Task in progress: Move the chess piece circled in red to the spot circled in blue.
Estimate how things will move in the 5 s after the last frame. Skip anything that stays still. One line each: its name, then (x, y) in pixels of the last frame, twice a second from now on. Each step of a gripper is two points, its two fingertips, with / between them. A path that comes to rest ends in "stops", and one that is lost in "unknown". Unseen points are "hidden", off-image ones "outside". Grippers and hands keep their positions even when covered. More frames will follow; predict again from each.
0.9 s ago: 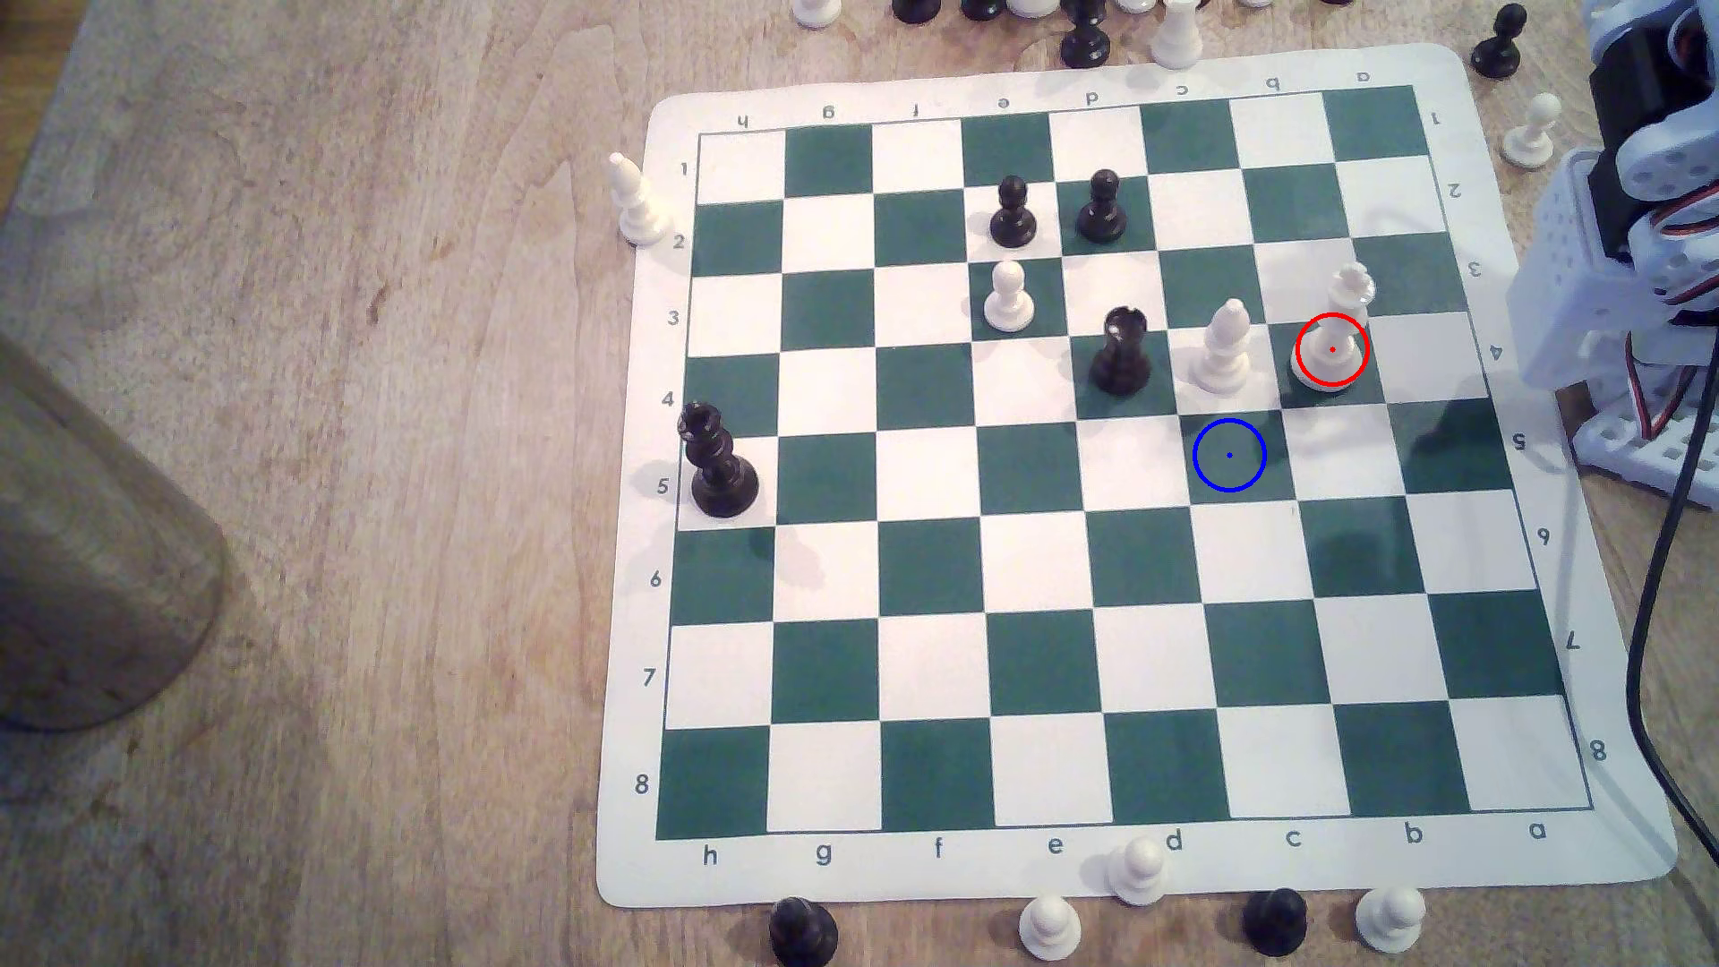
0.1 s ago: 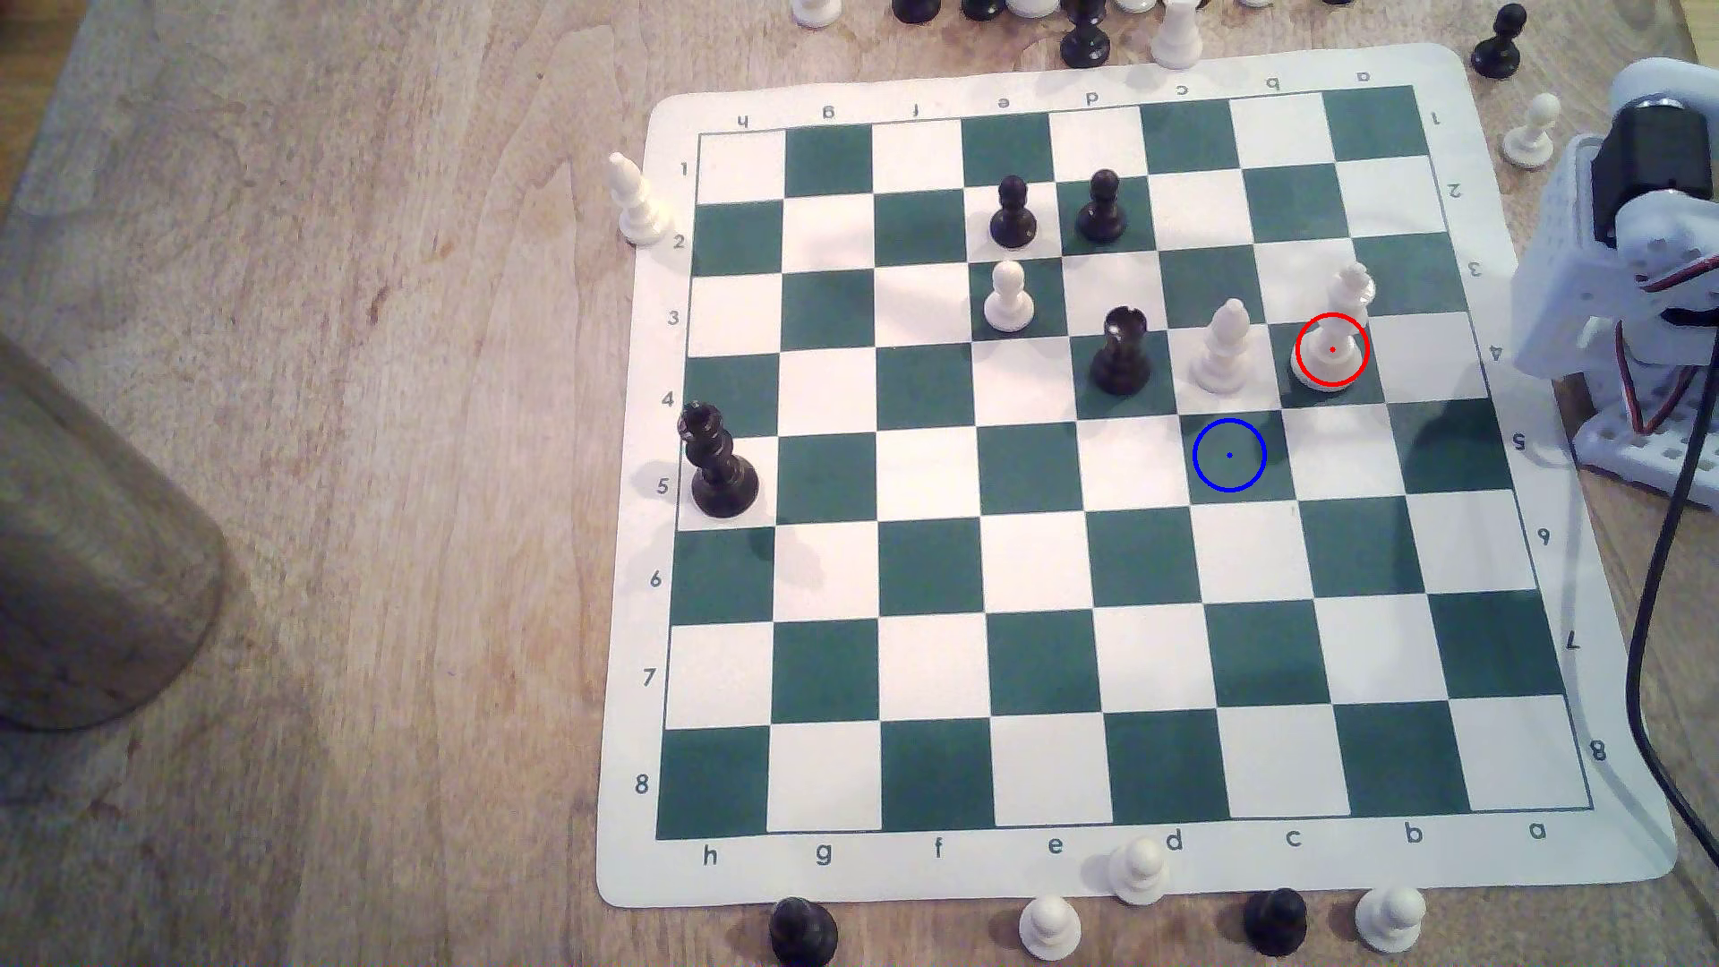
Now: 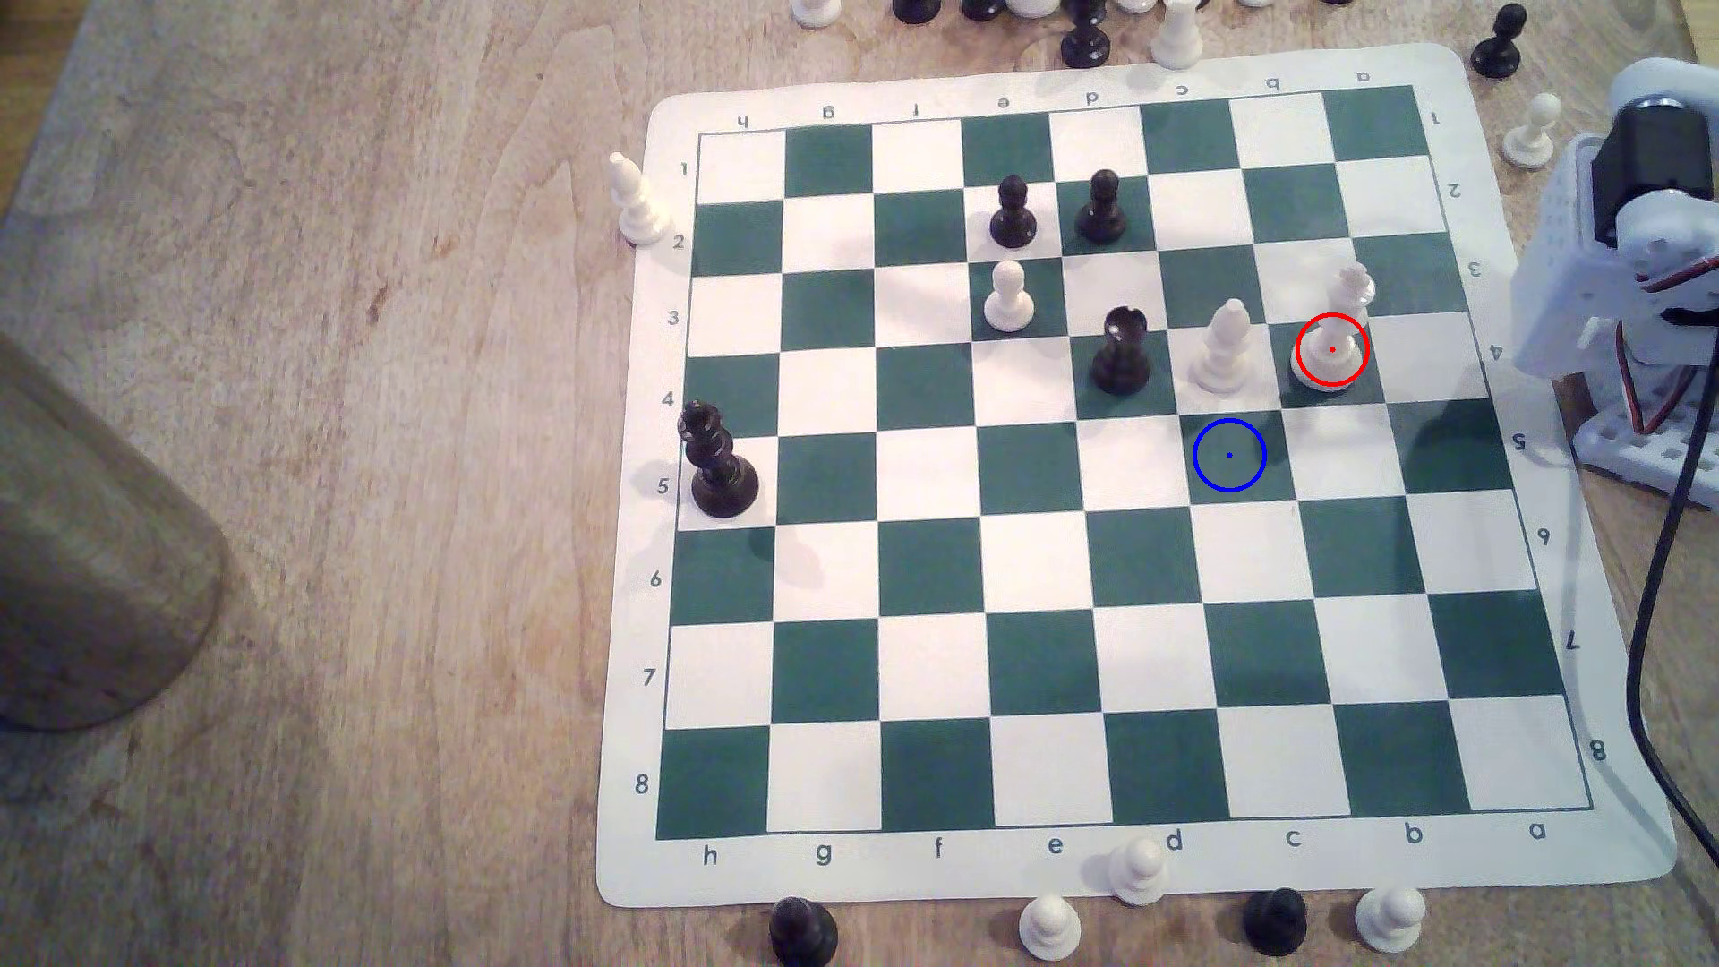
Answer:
white chess king: (1338, 328) (1338, 328) (1338, 328) (1338, 328) (1337, 328) (1335, 328) (1339, 324) (1338, 310) (1305, 293) (1247, 387) (1239, 422)
gripper: outside (1210, 63)/(1210, 62) (1231, 148)/(1234, 103) (1247, 194)/(1249, 145) (1253, 212)/(1254, 167) (1253, 226)/(1253, 184) (1244, 224)/(1244, 194) (1242, 221)/(1242, 203) (1213, 215)/(1212, 196) (1158, 293)/(1155, 274) (1149, 316)/(1146, 298)

